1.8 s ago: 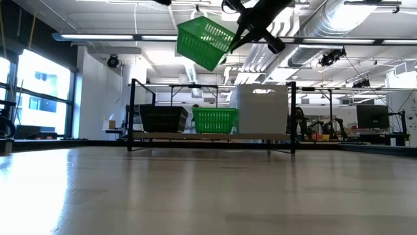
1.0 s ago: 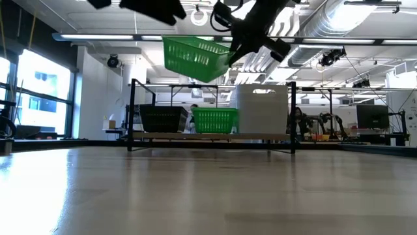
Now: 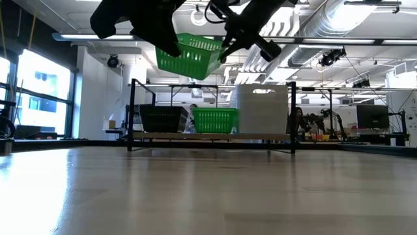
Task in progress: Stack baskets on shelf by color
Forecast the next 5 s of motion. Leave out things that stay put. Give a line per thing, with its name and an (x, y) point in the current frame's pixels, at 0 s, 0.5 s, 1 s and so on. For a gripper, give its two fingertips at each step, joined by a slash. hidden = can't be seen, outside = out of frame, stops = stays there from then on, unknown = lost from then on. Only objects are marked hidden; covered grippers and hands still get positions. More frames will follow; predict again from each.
green plastic basket: (190, 56) (189, 59) (195, 63) (209, 71) (214, 88) (214, 93) (212, 97) (213, 96) (213, 96) (213, 98) (212, 106)
left gripper: (177, 57)/(180, 53) (180, 57)/(184, 53) (189, 59)/(192, 56) (206, 67)/(208, 64) (212, 85)/(214, 82) (211, 89)/(214, 87) stops
right gripper: (220, 60)/(222, 47) (222, 58)/(215, 46) (236, 40)/(229, 29) (254, 7)/(250, 0) outside outside outside outside outside outside outside

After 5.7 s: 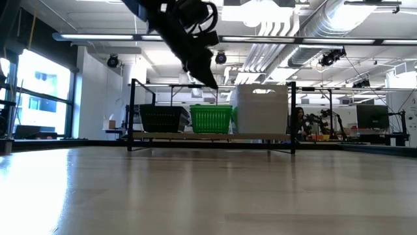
left gripper: (216, 89)/(218, 87) (199, 42)/(204, 35) (151, 29)/(152, 18) (115, 34)/(112, 22) (106, 51)/(102, 40) (108, 59)/(104, 48) stops
right gripper: outside (276, 16)/(272, 5) (282, 13)/(284, 6) (295, 10)/(298, 7) (320, 10)/(322, 8) (328, 24)/(335, 14) (322, 46)/(331, 33) (318, 64)/(324, 52) (316, 72)/(321, 61) stops

